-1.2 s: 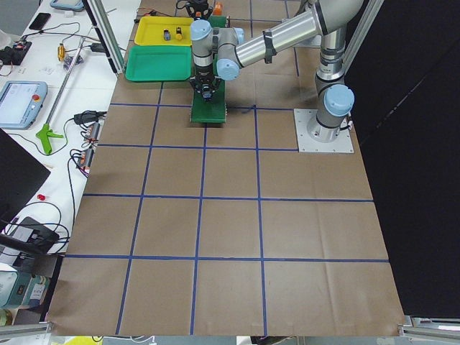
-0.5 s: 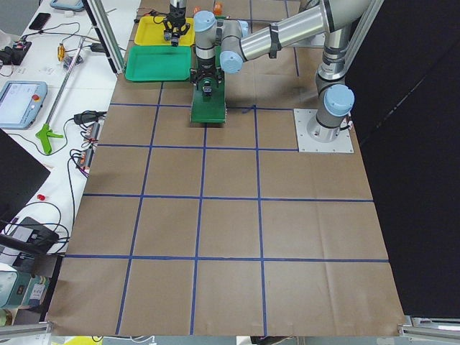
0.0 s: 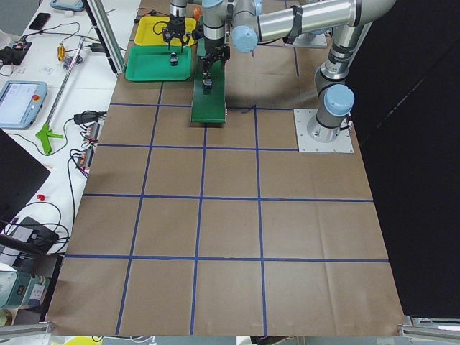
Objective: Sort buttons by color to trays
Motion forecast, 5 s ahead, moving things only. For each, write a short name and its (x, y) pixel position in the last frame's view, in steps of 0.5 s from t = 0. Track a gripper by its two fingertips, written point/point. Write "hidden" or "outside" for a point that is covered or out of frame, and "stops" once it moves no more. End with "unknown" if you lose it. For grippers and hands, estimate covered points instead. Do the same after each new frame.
black button with green cap: (208, 83) (208, 75) (209, 68) (209, 62) (209, 56) (209, 50) (209, 43) (205, 29) (195, 20) (169, 28) (163, 41)
robot's left gripper: (207, 78)/(222, 70) (217, 65)/(225, 52) (223, 60)/(225, 47) (226, 59)/(227, 45) stops
robot's right gripper: (181, 52)/(169, 50) (199, 33)/(182, 32) (216, 37)/(199, 36) (218, 51)/(201, 50) (217, 51)/(201, 50) (218, 48)/(203, 47) (212, 44)/(206, 44) (209, 30)/(203, 29) (196, 13)/(191, 11) (173, 26)/(167, 24) (161, 47)/(154, 45)

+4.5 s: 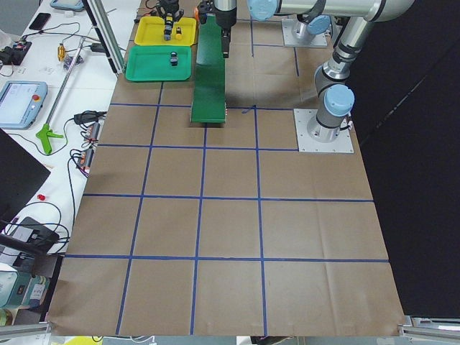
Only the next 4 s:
black button with green cap: (167, 29) (163, 42) (158, 55) (157, 60) stops
robot's right gripper: (172, 27)/(166, 26) (160, 47)/(154, 45) (169, 37)/(153, 32) (190, 13)/(176, 8) outside outside outside outside outside

